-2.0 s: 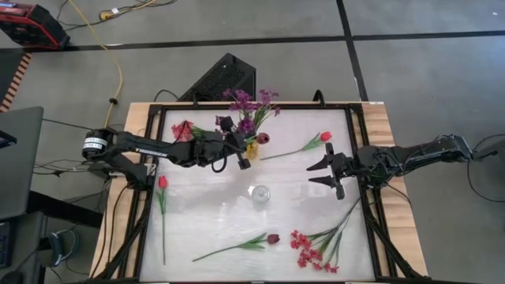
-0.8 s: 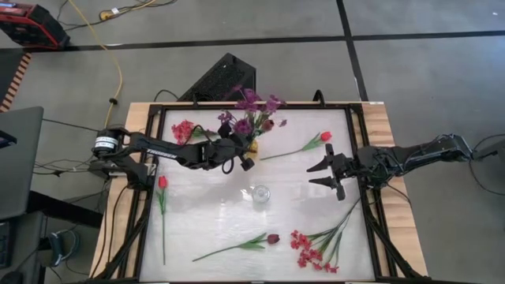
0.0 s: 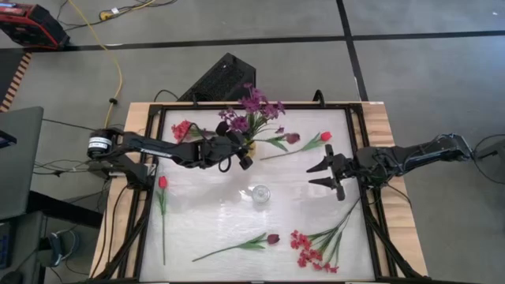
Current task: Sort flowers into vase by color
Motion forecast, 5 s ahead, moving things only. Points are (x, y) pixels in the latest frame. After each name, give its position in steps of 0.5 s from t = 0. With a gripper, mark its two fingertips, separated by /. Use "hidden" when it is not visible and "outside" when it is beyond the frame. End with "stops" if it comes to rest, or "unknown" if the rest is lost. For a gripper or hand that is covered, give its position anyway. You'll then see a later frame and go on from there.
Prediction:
dark purple tulip: (275, 141) (275, 147) (272, 144) (264, 136) stops
dark purple tulip: (241, 246) (241, 246) (241, 246) (241, 246) (241, 246) (241, 246) (241, 246) (241, 246) (242, 247) (247, 221) (247, 178)
robot's left gripper: (250, 134)/(254, 140) (256, 146)/(258, 154) (250, 190)/(245, 198) (244, 204)/(240, 212) (245, 196)/(242, 203) (249, 228)/(246, 235) (242, 239)/(242, 245) (239, 240)/(240, 247) (235, 245)/(235, 252) (240, 225)/(240, 225) (253, 186)/(253, 186)
robot's right gripper: (309, 181)/(307, 172) (288, 174)/(287, 164) (272, 160)/(272, 160) (253, 136)/(253, 136) (275, 162)/(275, 162) (303, 198)/(302, 198) (309, 212)/(308, 211) (303, 209)/(303, 208) (301, 204)/(301, 204) stops

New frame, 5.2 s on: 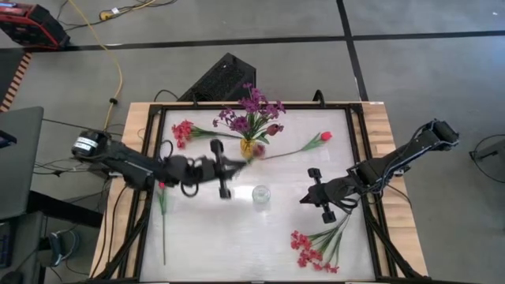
dark purple tulip: (246, 162) (232, 128) (248, 115) (249, 114) (252, 115) (254, 116) (254, 118) (255, 123) (256, 128) (256, 131) (247, 135)
purple flower bunch: (249, 118) (249, 118) (249, 118) (249, 118) (250, 117) (251, 117) (252, 116) (253, 115) (252, 116) (252, 116) (238, 116)
robot's left gripper: (248, 162)/(248, 162) (237, 128)/(237, 128) (248, 118)/(248, 118) (249, 119)/(249, 119) (253, 119)/(253, 119) (255, 118)/(255, 118) (252, 123)/(252, 123) (250, 130)/(250, 130) (251, 136)/(251, 136) (251, 136)/(252, 140) (239, 130)/(241, 142)
robot's right gripper: (301, 202)/(301, 201) (299, 198)/(299, 197) (296, 190)/(296, 189) (297, 192)/(297, 191) stops

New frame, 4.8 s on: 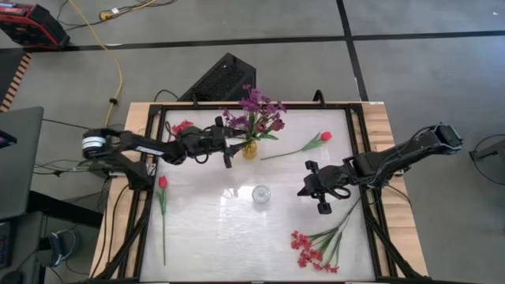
dark purple tulip: (266, 133) (239, 131) stops
dark purple tulip: (256, 133) (232, 136) (235, 140) (229, 137) (227, 138) stops
purple flower bunch: (252, 116) (218, 116) (222, 117) (219, 116) (217, 118) (216, 121) (216, 122) stops
yellow glass vase: (249, 149) (225, 148) (226, 152) (225, 148) stops
robot's left gripper: (246, 132)/(249, 142) (229, 134)/(230, 146) (234, 141)/(236, 153) (234, 142)/(235, 156) (225, 138)/(227, 149) (226, 168)/(225, 170) (224, 180)/(224, 180) (224, 182)/(224, 182) (210, 178)/(210, 178) (205, 196)/(205, 196) (225, 231)/(225, 232)

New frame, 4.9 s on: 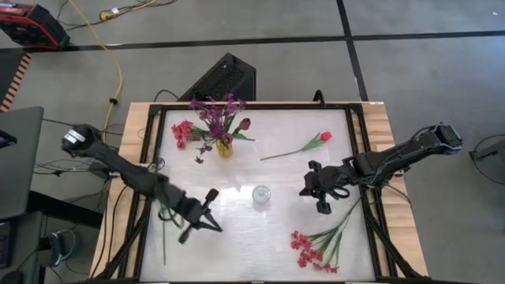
red flower bunch: (321, 243) (321, 243) (321, 243) (319, 240) (308, 224) (306, 195) (292, 173) (280, 177) (278, 176) (270, 185) (267, 189)
robot's left gripper: (222, 231)/(222, 231) (238, 237)/(238, 237) (250, 218)/(249, 221) (249, 220)/(247, 224) stops
robot's right gripper: (300, 195)/(300, 194) (326, 213)/(326, 212) (347, 222)/(343, 217) (354, 223)/(346, 215) (339, 222)/(338, 222) (291, 210)/(291, 210) (271, 193)/(271, 192) (263, 194)/(263, 193) (263, 198)/(262, 189) (287, 197)/(284, 184) (303, 181)/(300, 167)

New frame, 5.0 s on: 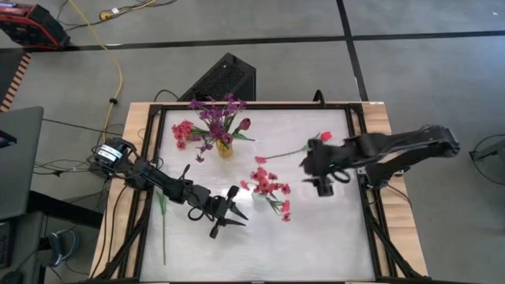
red flower bunch: (267, 189) (281, 207) stops
robot's left gripper: (248, 220)/(246, 225) (248, 219)/(247, 223) (249, 216)/(248, 220) (249, 216)/(247, 220) (248, 216)/(247, 220) (248, 216)/(247, 220) (248, 216)/(247, 220) (227, 168)/(227, 174) (187, 65)/(190, 67) (184, 89)/(187, 91) (195, 116)/(197, 122)
robot's right gripper: (303, 181)/(300, 167) (282, 132)/(284, 121) (260, 136)/(262, 127) (252, 142)/(255, 132) (256, 146)/(258, 137) (251, 148)/(253, 139) (255, 147)/(257, 141) (258, 136)/(260, 129) (257, 147)/(258, 139) (258, 160)/(257, 152) (257, 165)/(256, 157)

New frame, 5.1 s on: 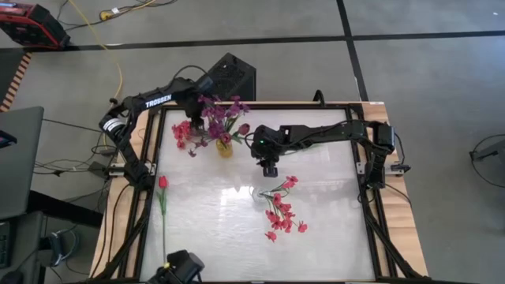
red flower bunch: (199, 134) (199, 134) (193, 131) (169, 104) (159, 89) (196, 108) (233, 126) (239, 133) (246, 141) (248, 146) (280, 133)
robot's left gripper: (198, 119)/(199, 126) (204, 128)/(205, 137) (198, 134)/(198, 135) (179, 102)/(179, 103) (150, 78)/(150, 78) (199, 79)/(199, 80) (234, 115)/(234, 115) (255, 134)/(255, 134) (254, 137)/(254, 137) (253, 146)/(253, 147) (249, 129)/(245, 136)
robot's right gripper: (258, 166)/(257, 158) (260, 167)/(259, 159) (275, 176)/(274, 168) (279, 178)/(278, 171) (298, 143)/(299, 138) (310, 118)/(311, 113) (292, 97)/(293, 93) (268, 108)/(267, 108) (265, 110)/(262, 111) (254, 115)/(252, 115) (273, 112)/(273, 112)

